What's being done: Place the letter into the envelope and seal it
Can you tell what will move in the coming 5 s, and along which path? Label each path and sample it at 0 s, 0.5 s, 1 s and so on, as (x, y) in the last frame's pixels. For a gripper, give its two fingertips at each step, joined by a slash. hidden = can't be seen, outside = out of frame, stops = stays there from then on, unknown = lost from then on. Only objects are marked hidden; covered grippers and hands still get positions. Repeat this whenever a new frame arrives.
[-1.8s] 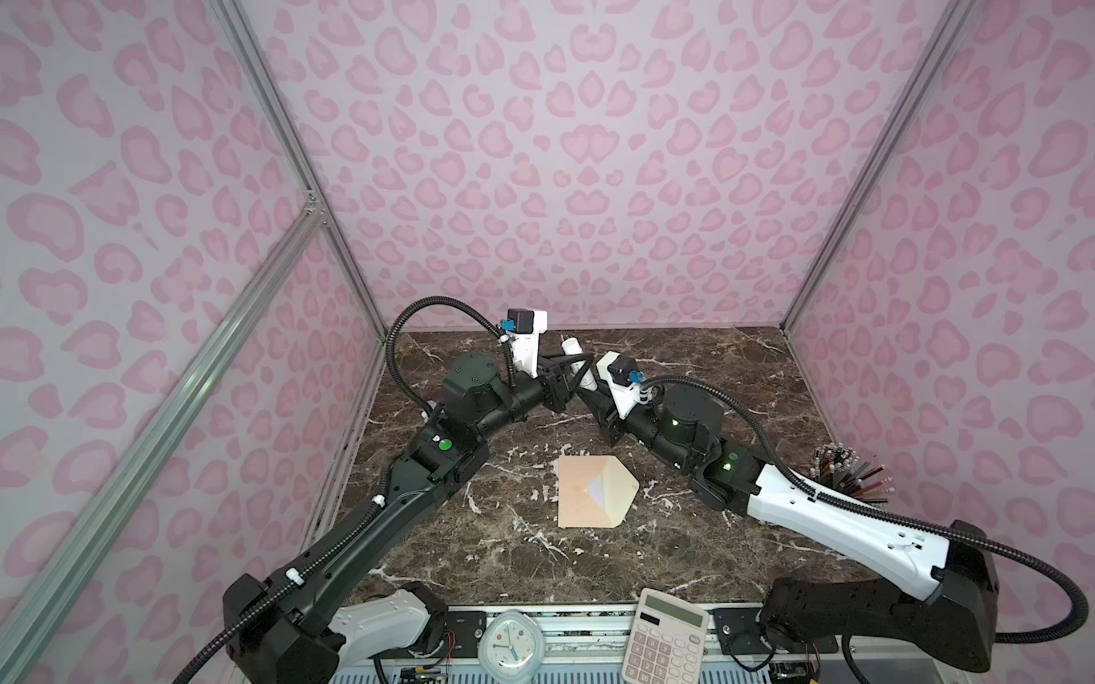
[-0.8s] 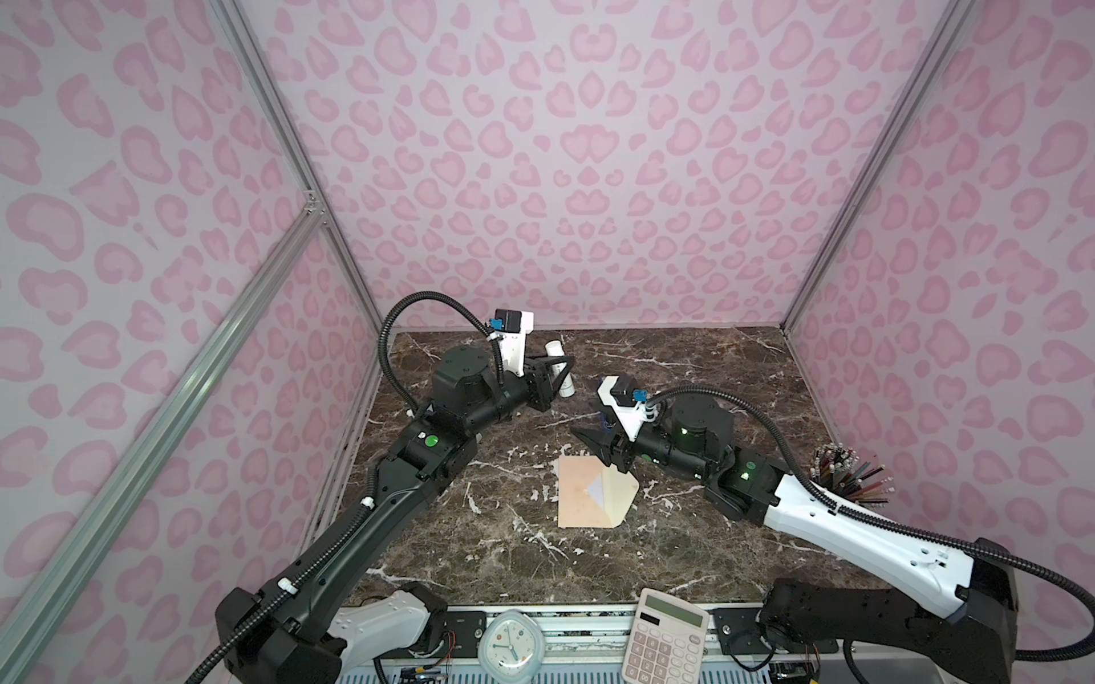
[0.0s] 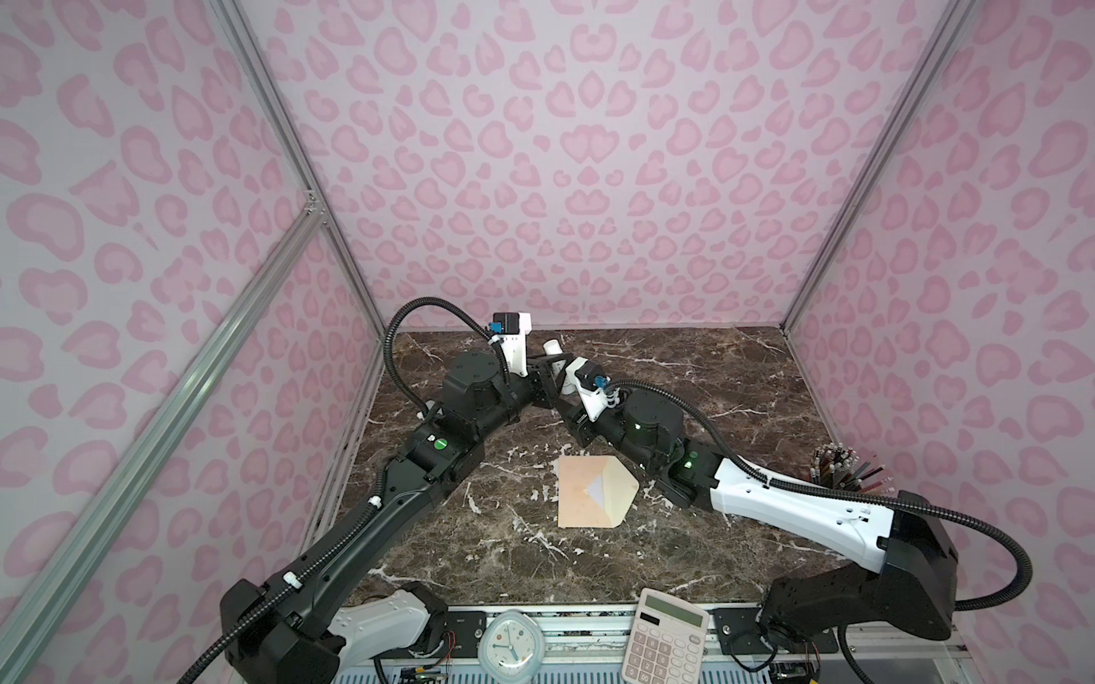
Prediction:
robot's left gripper: (560, 354)/(570, 355) (562, 355)/(572, 356) (569, 352)/(577, 354) (586, 364)/(590, 368) (572, 356)/(578, 359) (556, 347)/(565, 348) (561, 349)/(570, 350) (560, 348)/(570, 349) (566, 353)/(575, 354) (571, 353)/(577, 356) (575, 359)/(580, 362)
robot's right gripper: (549, 394)/(568, 376) (557, 386)/(566, 379) (560, 386)/(568, 379) (569, 401)/(572, 394) (575, 412)/(589, 391) (565, 396)/(588, 375) (553, 390)/(571, 374) (560, 379)/(566, 374) (565, 387)/(572, 380) (569, 390)/(574, 383) (571, 398)/(575, 390)

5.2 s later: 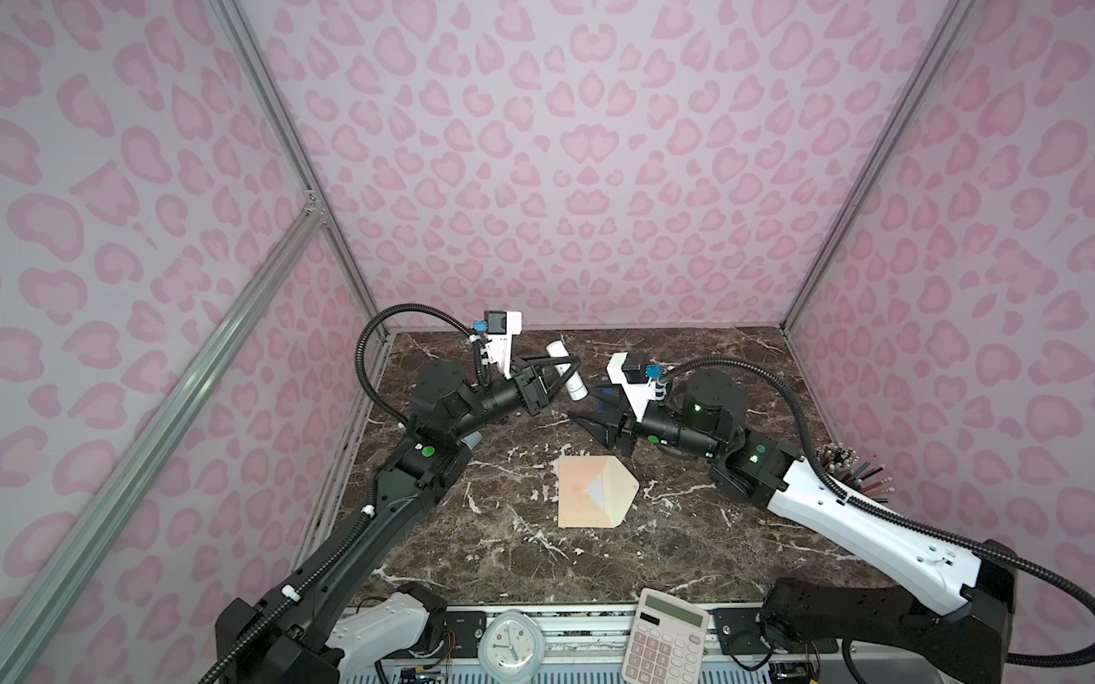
white glue stick: (566, 369) (559, 351) (563, 354) (568, 355) (573, 355) (578, 355) (589, 354) (615, 361) (609, 395) (599, 432) (583, 456)
robot's left gripper: (572, 357)/(578, 359) (562, 339)/(568, 337) (567, 345)/(570, 340) (572, 348)/(574, 343) (578, 347)/(580, 342) (580, 342)/(582, 337) (583, 350)/(587, 335) (545, 364)/(564, 355) (542, 435)/(554, 431) (561, 466)/(561, 466) (569, 470)/(569, 470)
robot's right gripper: (568, 413)/(581, 389) (569, 411)/(596, 379) (566, 378)/(594, 353) (562, 368)/(583, 350) (559, 362)/(576, 347) (568, 349)/(574, 344) (580, 353)/(588, 347) (611, 363)/(620, 358) (611, 392)/(620, 388) (601, 436)/(610, 435) (588, 461)/(597, 460)

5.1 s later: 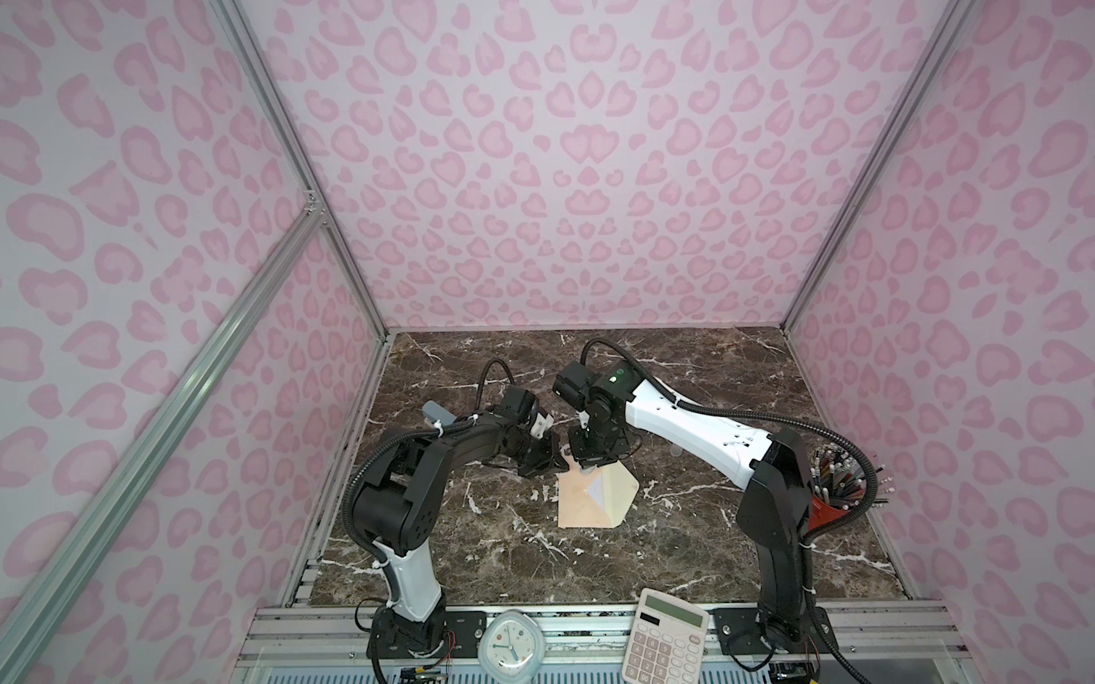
robot's right gripper: (586, 465)/(595, 463) (581, 471)/(590, 471) (579, 479)/(587, 478) (579, 480)/(587, 479) (579, 484)/(588, 484) (580, 485)/(588, 484) (581, 490)/(589, 489) (582, 492)/(590, 491) (583, 492)/(592, 491) (582, 482)/(591, 480) (588, 471)/(597, 469)

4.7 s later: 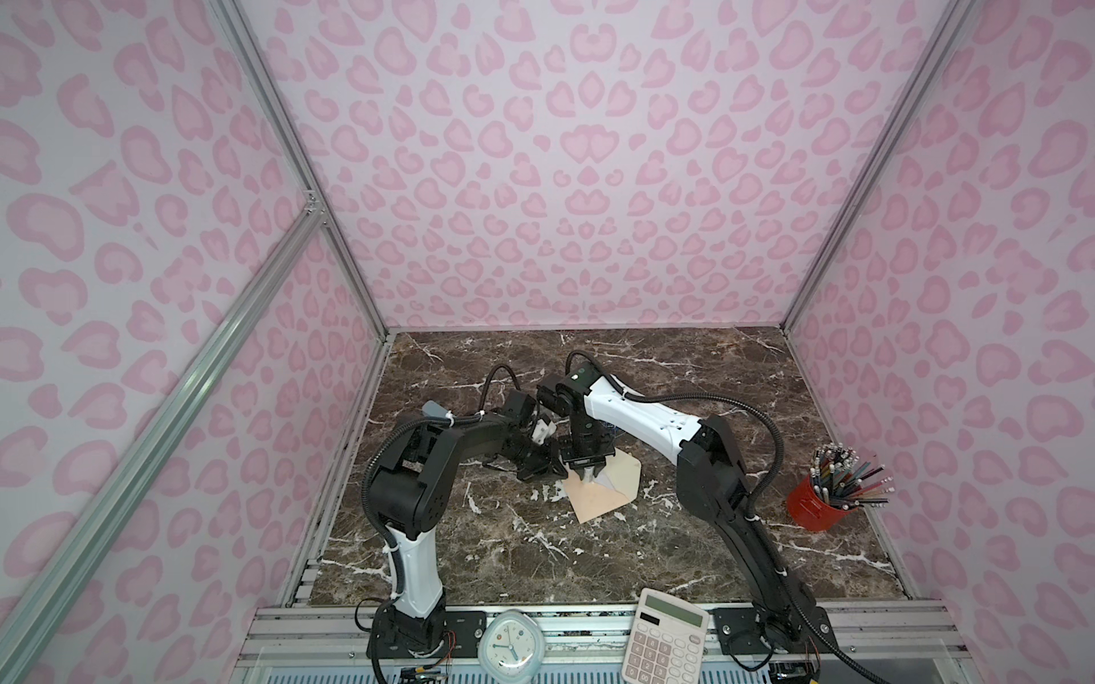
white glue stick: (589, 469) (594, 463) (586, 470) (585, 474) (588, 475) (590, 475) (590, 474) (594, 471) (609, 464) (620, 459) (602, 466)
peach envelope: (599, 484) (599, 484) (599, 484) (599, 484) (599, 484) (599, 484) (599, 484) (601, 481) (613, 473) (624, 470) (608, 477)
robot's right gripper: (584, 477)/(593, 476) (590, 471)/(599, 469) (580, 479)/(588, 477) (583, 485)/(591, 484) (586, 488)/(594, 486) (587, 488)/(595, 487) (588, 487)/(596, 486) (589, 486)/(598, 486) (602, 467)/(611, 466) (614, 466)/(623, 465) (596, 474)/(604, 473)

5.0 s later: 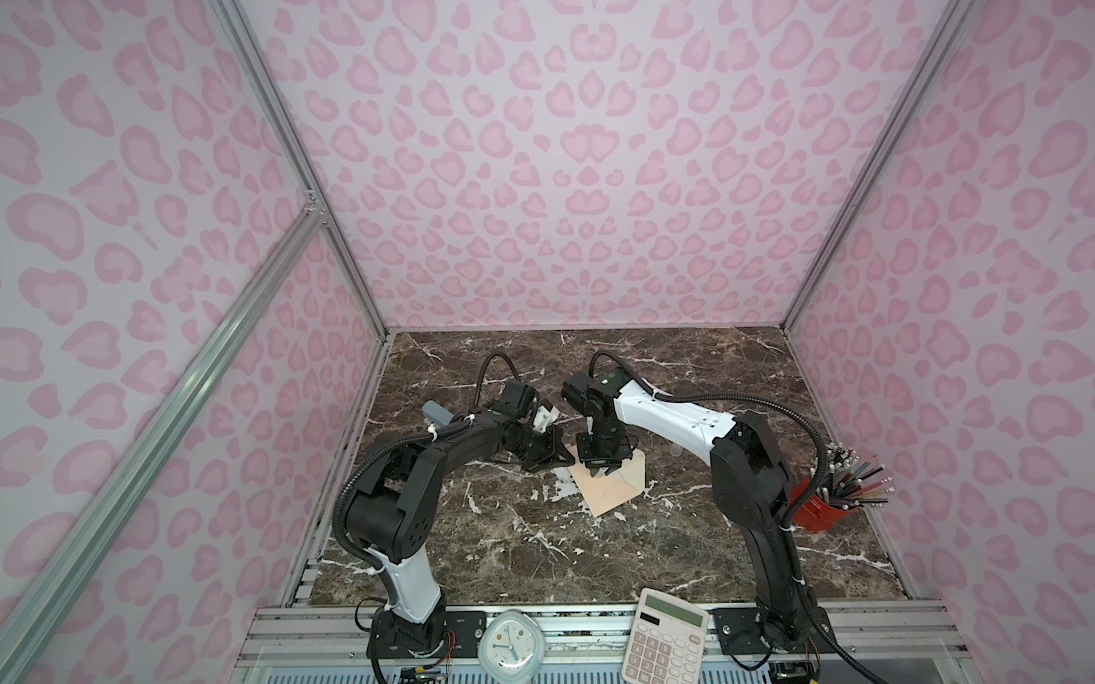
white glue stick: (600, 467) (599, 468) (604, 466) (611, 452) (612, 417) (610, 385) (604, 366) (598, 367) (598, 372) (593, 380) (589, 388)
robot's left gripper: (574, 462)/(574, 461) (576, 466)/(576, 465) (572, 472)/(572, 471) (571, 472)/(571, 472) (576, 410)/(592, 403) (584, 376)/(597, 359) (597, 362)/(606, 348) (603, 357)/(606, 352) (602, 358)/(605, 352) (593, 370)/(599, 367) (592, 376)/(598, 373)
robot's right gripper: (595, 474)/(604, 473) (591, 476)/(600, 476) (594, 474)/(603, 473) (604, 462)/(613, 462) (615, 424)/(624, 423) (600, 374)/(608, 371) (592, 362)/(600, 359) (592, 368)/(601, 365) (592, 391)/(609, 383) (593, 397)/(608, 389) (583, 405)/(599, 394)

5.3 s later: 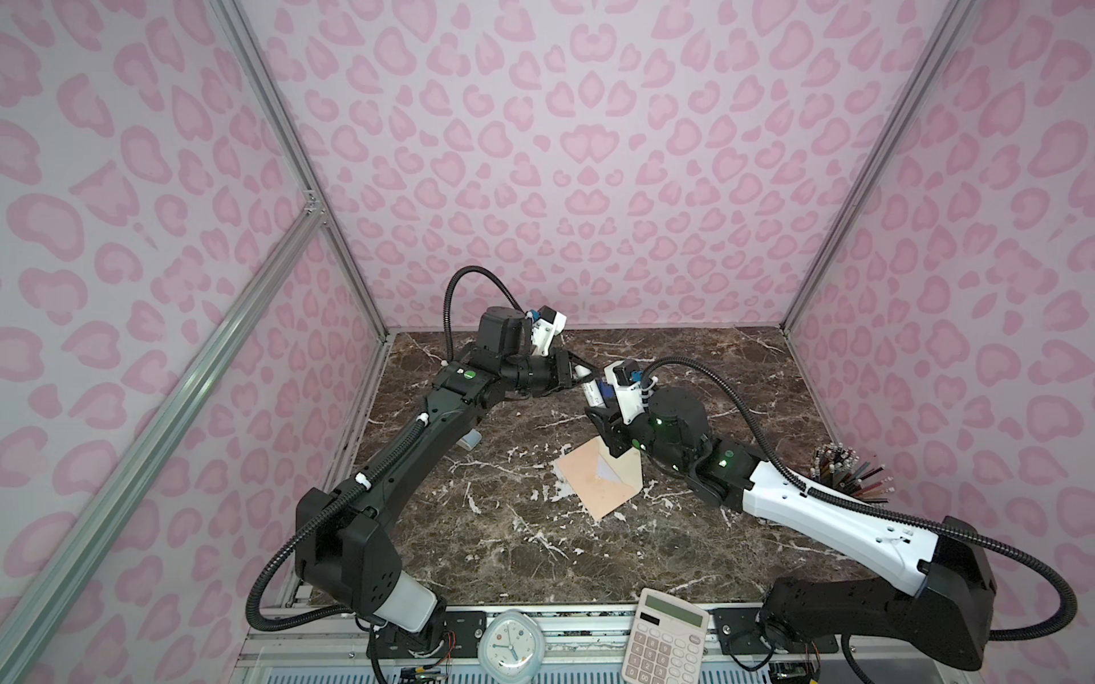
white glue stick: (590, 390) (589, 390) (587, 384) (580, 394) (564, 423) (562, 456) (565, 465) (567, 467) stops
robot's left gripper: (592, 375)/(598, 372) (591, 378)/(601, 374) (594, 380)/(604, 377) (596, 379)/(603, 376) (565, 397)/(574, 394) (565, 452)/(574, 449) (567, 461)/(575, 458) (571, 464)/(579, 461) stops
robot's right gripper: (587, 408)/(600, 400) (587, 409)/(596, 403) (583, 401)/(592, 396) (582, 401)/(596, 395) (633, 418)/(650, 415) (645, 428)/(658, 430) (632, 444)/(651, 449) (636, 444)/(655, 449) (636, 444)/(658, 451) (627, 456)/(647, 463) (617, 458)/(634, 465)

